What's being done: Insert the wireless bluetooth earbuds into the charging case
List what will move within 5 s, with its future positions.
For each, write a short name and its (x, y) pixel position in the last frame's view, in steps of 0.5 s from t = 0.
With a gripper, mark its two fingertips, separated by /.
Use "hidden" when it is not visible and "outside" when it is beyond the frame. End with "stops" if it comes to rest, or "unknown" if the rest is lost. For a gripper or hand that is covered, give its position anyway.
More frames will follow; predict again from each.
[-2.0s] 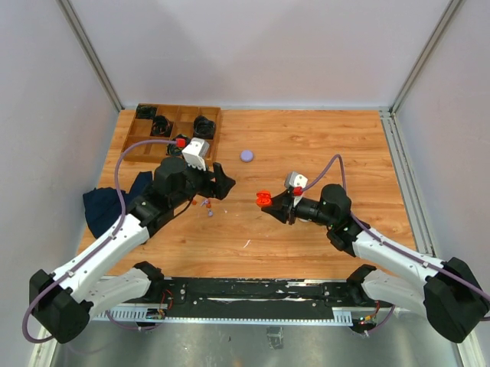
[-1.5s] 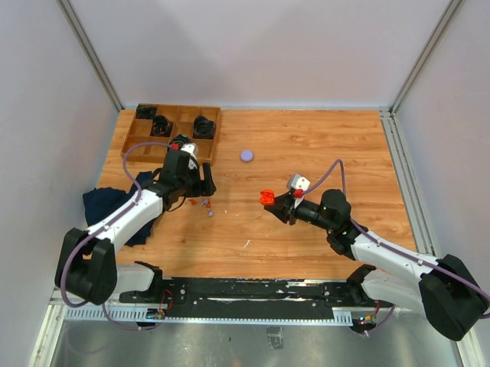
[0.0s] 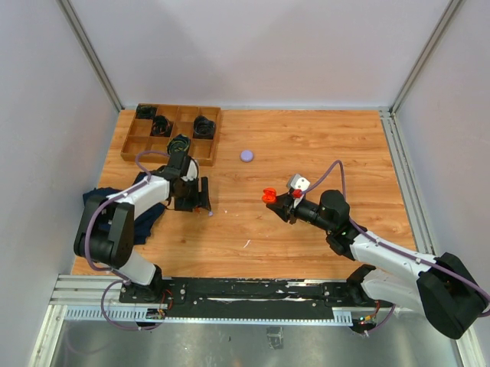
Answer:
orange earbud: (198, 209) (198, 209) (198, 209) (198, 209) hidden hidden (235, 182) (250, 183) (261, 188) (264, 189) (265, 190)
robot's left gripper: (192, 210)/(210, 208) (189, 209)/(202, 206) (191, 208)/(199, 206) (193, 208)/(199, 207) (196, 206)/(200, 205) (207, 189)/(211, 189) (232, 181)/(236, 183) (249, 183)/(252, 186) (261, 187)/(264, 191) (265, 186)/(267, 190) (266, 187)/(268, 191)

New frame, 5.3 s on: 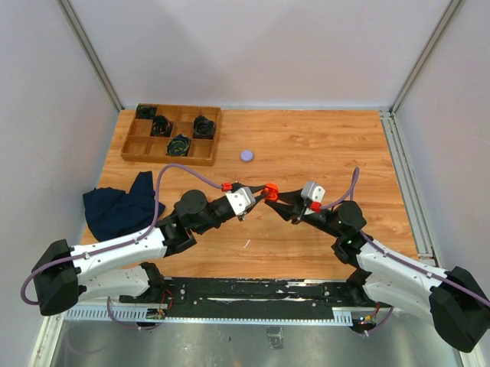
robot's left gripper: (266, 188)/(269, 193) (265, 189)/(269, 196) (265, 190)/(269, 199) (263, 192)/(268, 202) (268, 196)/(272, 207) (265, 194)/(271, 205) (262, 188)/(272, 201) (261, 186)/(273, 197) (251, 182)/(265, 192) (247, 184)/(260, 193) (219, 183)/(232, 185)

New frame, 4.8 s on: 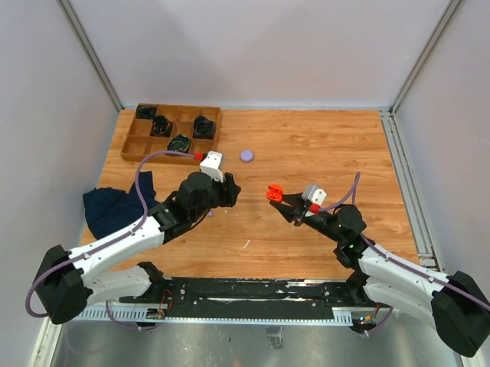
robot's left gripper: (227, 183)/(240, 187) (209, 186)/(222, 188) (206, 180)/(218, 186) (208, 177)/(216, 183) (208, 183)/(214, 188) (210, 184)/(213, 187) (214, 182)/(217, 183) (227, 176)/(230, 177) (250, 184)/(253, 184) (266, 186)/(268, 186) (270, 190)/(273, 190)

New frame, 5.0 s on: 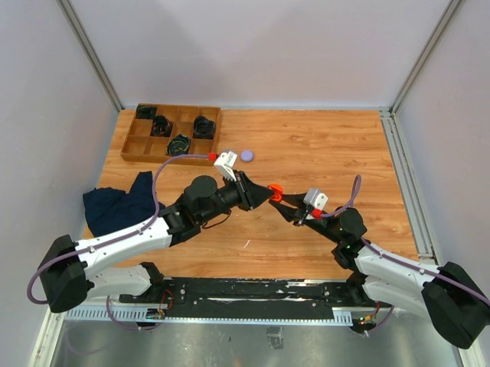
robot's left gripper: (270, 190)/(273, 190) (271, 190)/(274, 191) (268, 190)/(275, 191) (261, 189)/(273, 191) (234, 193)/(250, 193) (210, 191)/(225, 190) (208, 199)/(219, 198) (209, 202)/(217, 202) (219, 202)/(222, 202) (222, 209)/(226, 209) (210, 202)/(219, 202)

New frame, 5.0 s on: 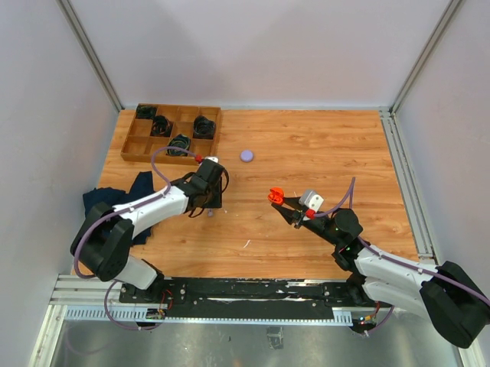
robot's left gripper: (210, 202)/(219, 202) (210, 205)/(219, 205) (215, 202)/(222, 202) (218, 201)/(219, 201) (220, 219)/(222, 219) (216, 212)/(225, 214) (214, 216)/(222, 217) (215, 217)/(220, 218) (217, 212)/(221, 213) (231, 192)/(236, 193) (256, 185)/(260, 187)

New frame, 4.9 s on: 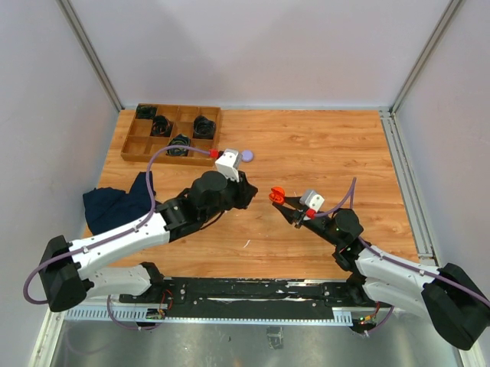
robot's left gripper: (252, 186)/(256, 188) (270, 184)/(274, 187) (278, 188)/(282, 191) (277, 187)/(281, 190) (277, 189)/(281, 192) (277, 190)/(281, 193) (276, 193)/(281, 197) (275, 198)/(282, 203) (271, 191)/(281, 198) (273, 192)/(284, 198) (278, 195)/(288, 201)

